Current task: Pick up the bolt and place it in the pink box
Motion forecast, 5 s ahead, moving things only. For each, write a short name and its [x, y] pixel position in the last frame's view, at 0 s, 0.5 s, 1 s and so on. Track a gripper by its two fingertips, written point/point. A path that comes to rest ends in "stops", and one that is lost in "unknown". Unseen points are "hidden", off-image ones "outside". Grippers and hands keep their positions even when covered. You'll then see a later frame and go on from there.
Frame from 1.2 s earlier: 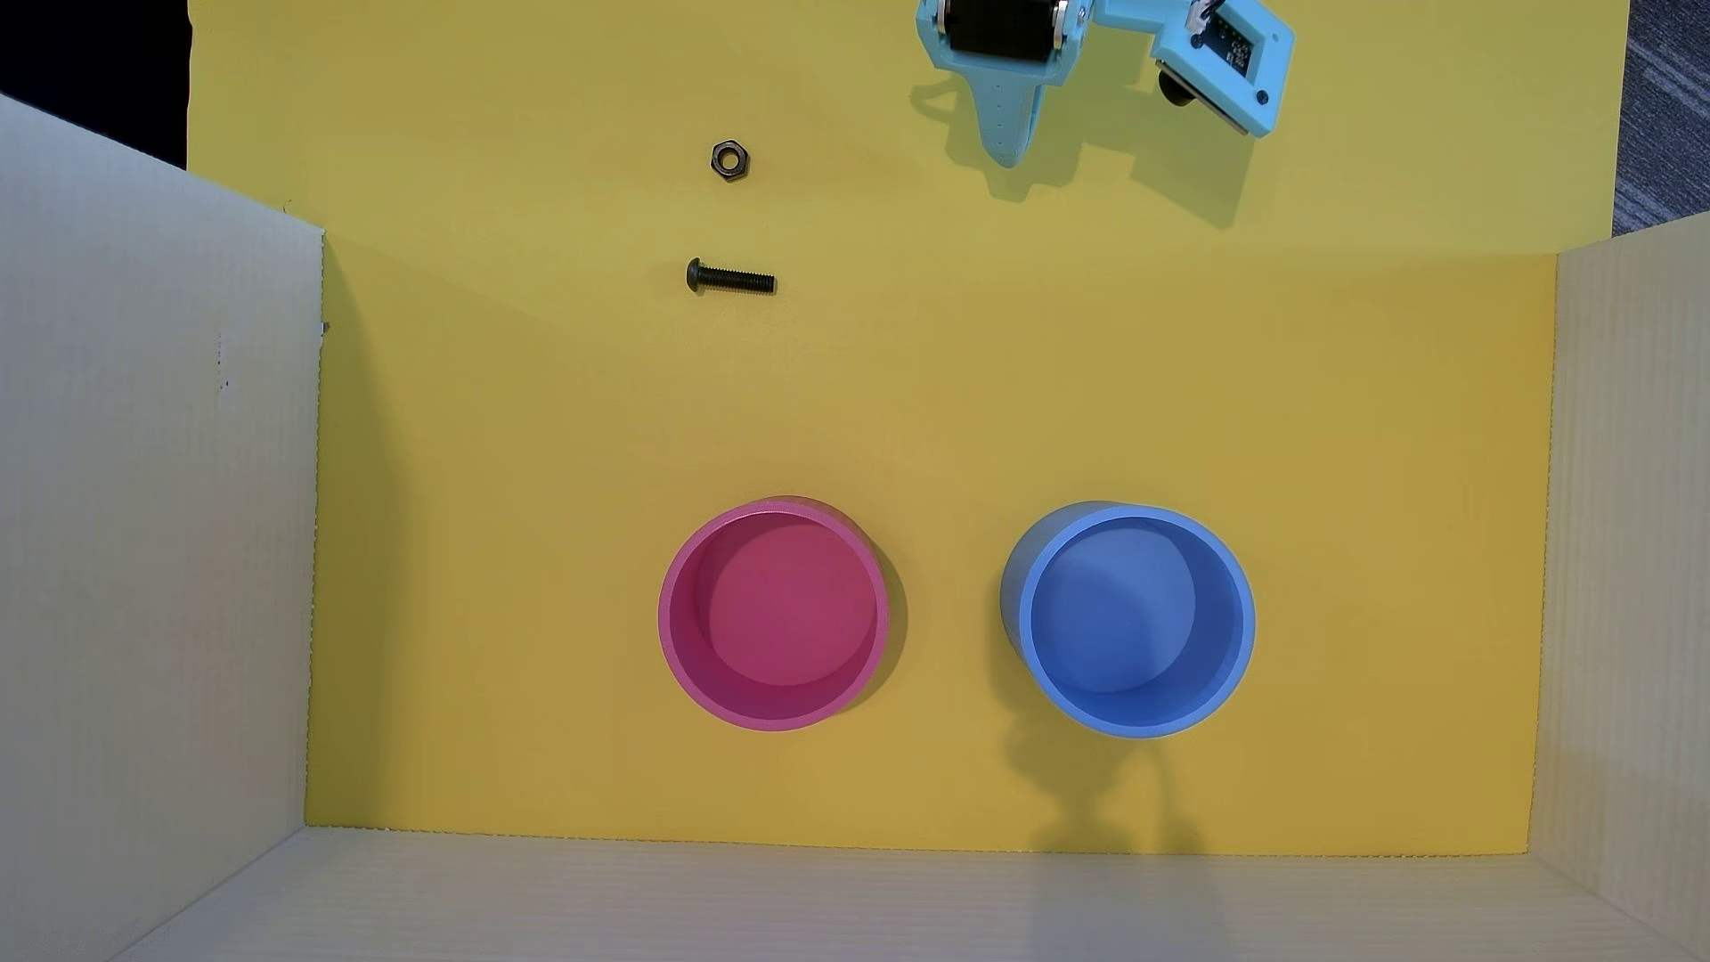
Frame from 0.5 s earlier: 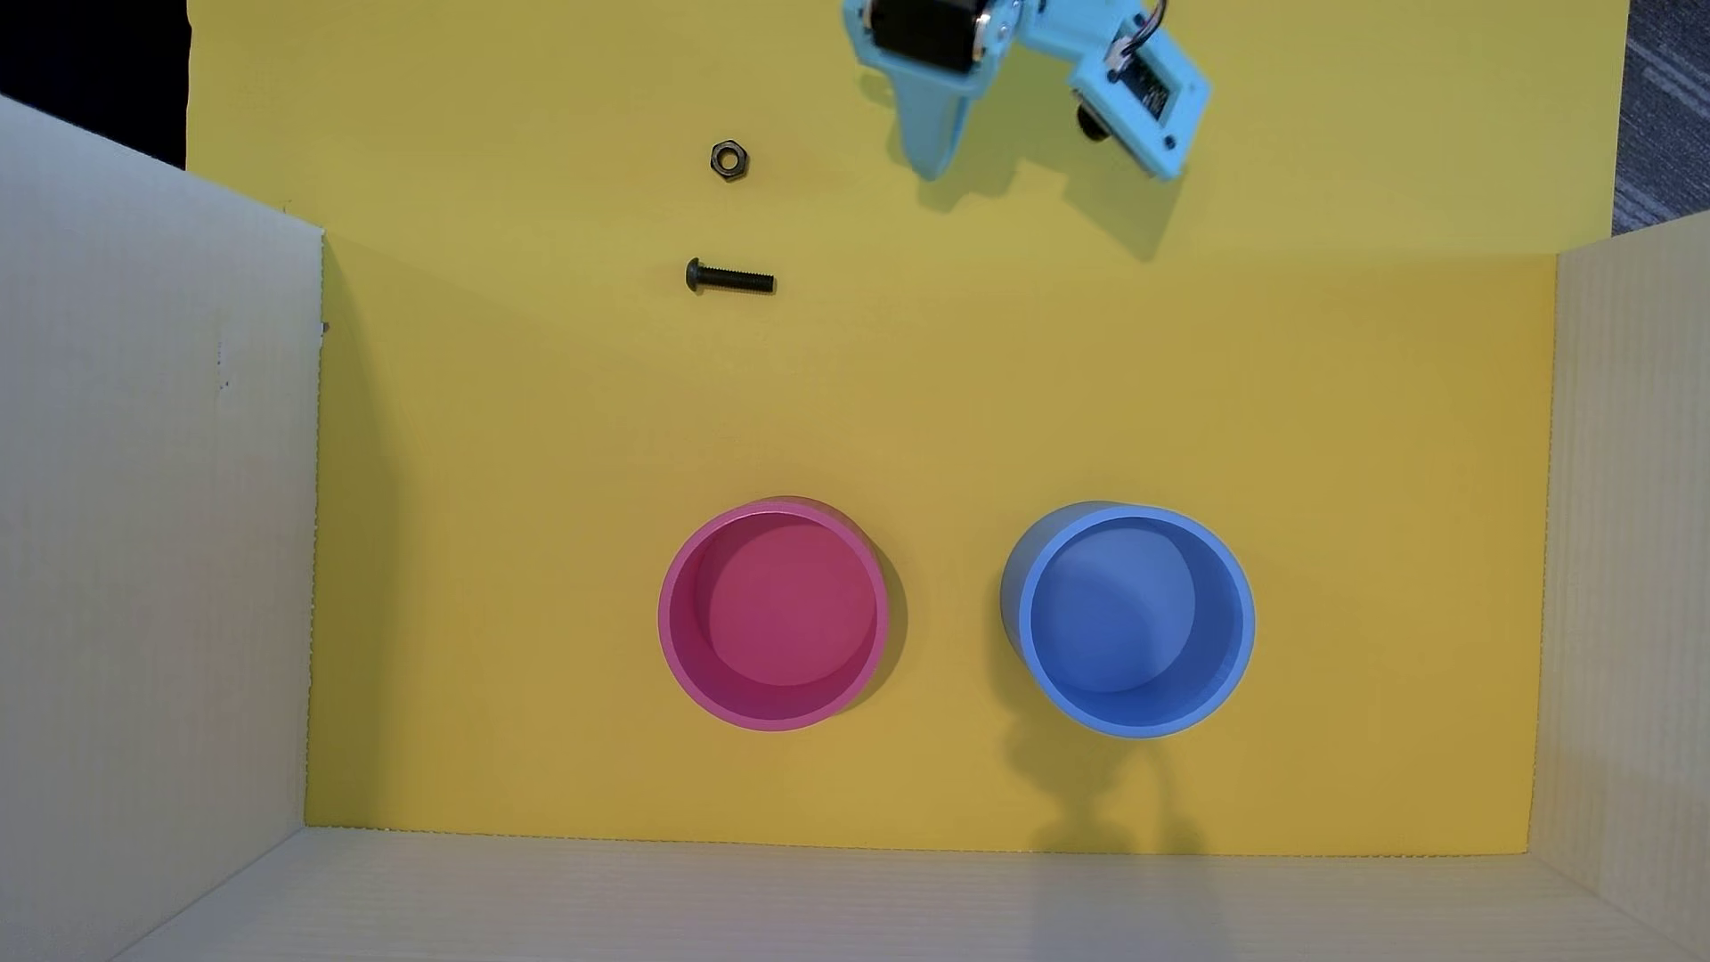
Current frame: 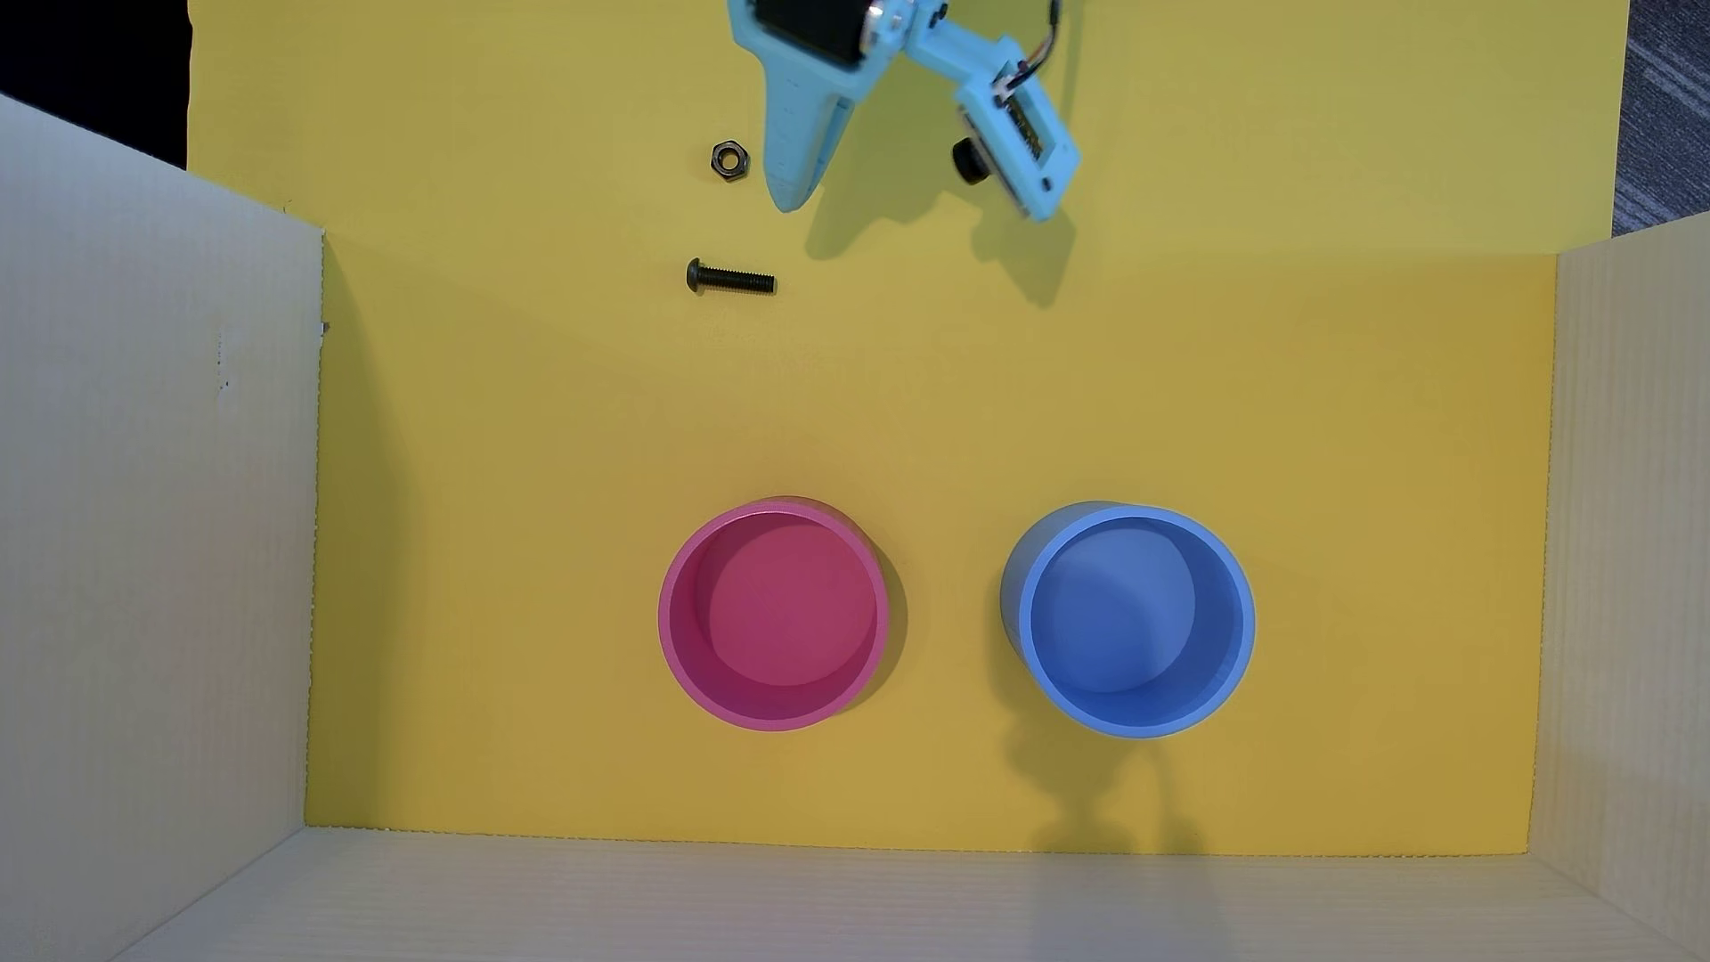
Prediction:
gripper: [788, 197]/[788, 198] [718, 150]/[717, 150] [708, 165]/[707, 166] [715, 208]/[713, 214] [746, 263]/[735, 306] [755, 249]/[744, 292] [743, 249]/[731, 291] [724, 290]/[722, 297] [660, 387]/[657, 394] [736, 547]/[734, 555] [796, 624]/[794, 632]

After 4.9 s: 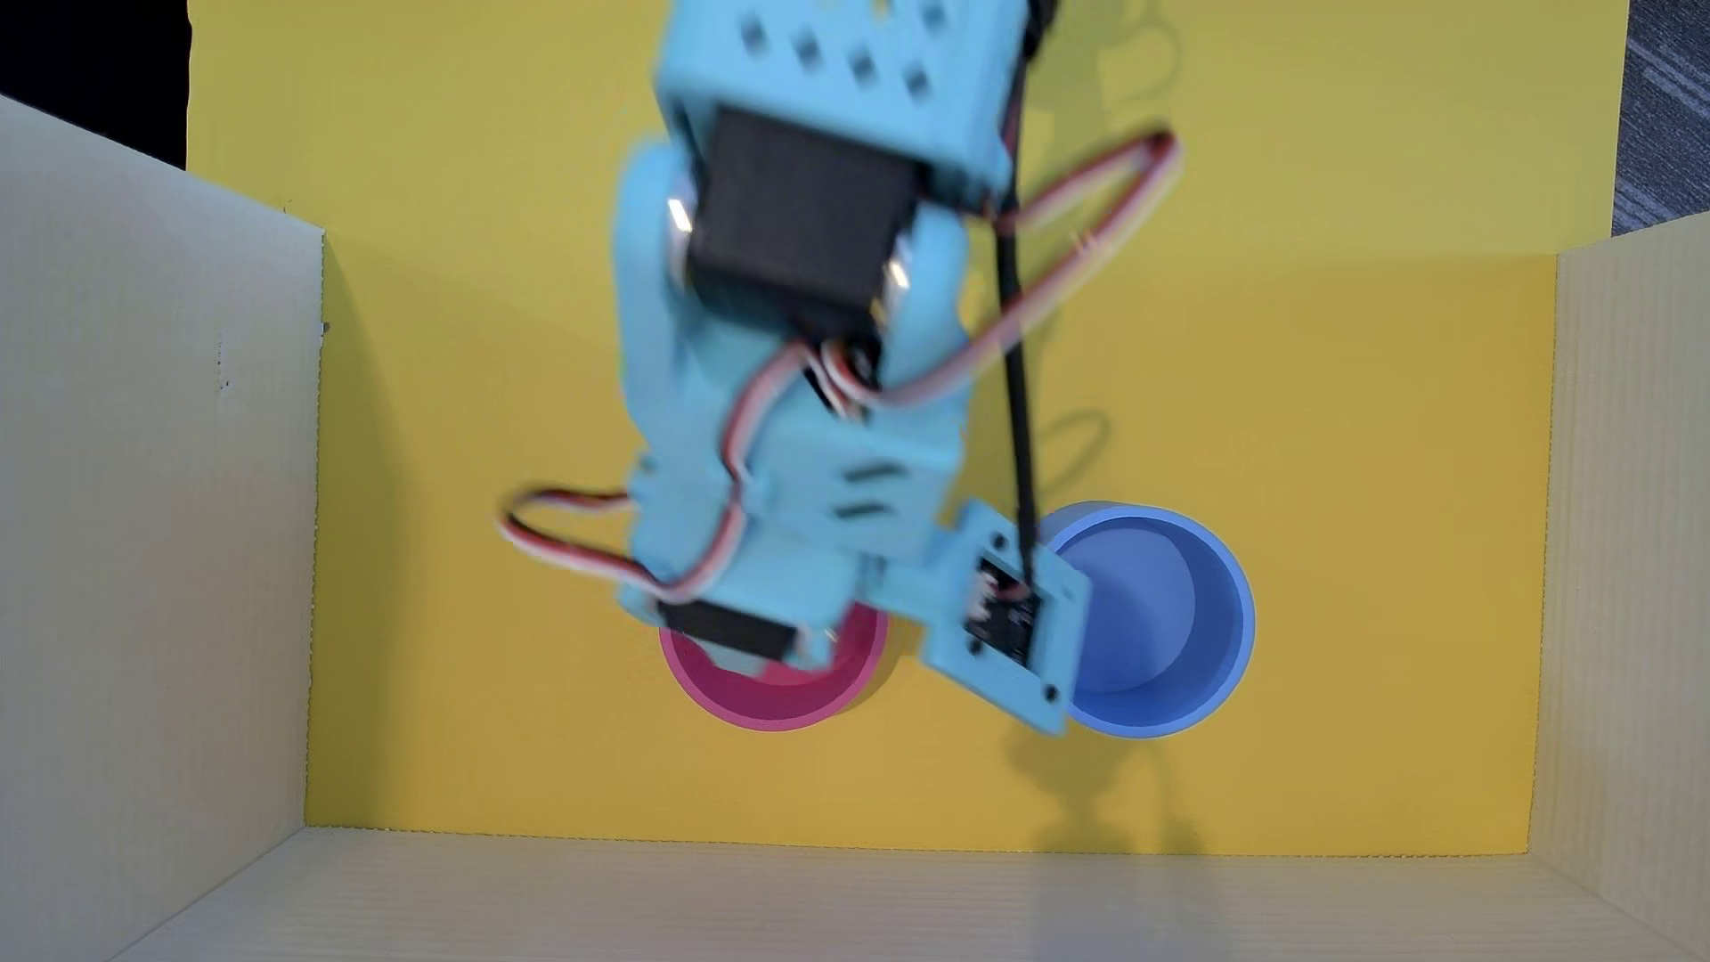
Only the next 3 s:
gripper: [785, 608]/[784, 616] [810, 637]/[795, 717] [822, 576]/[822, 579] [897, 484]/[897, 487] [972, 356]/[973, 357] [1004, 268]/[1005, 269] [1015, 193]/[1015, 195]

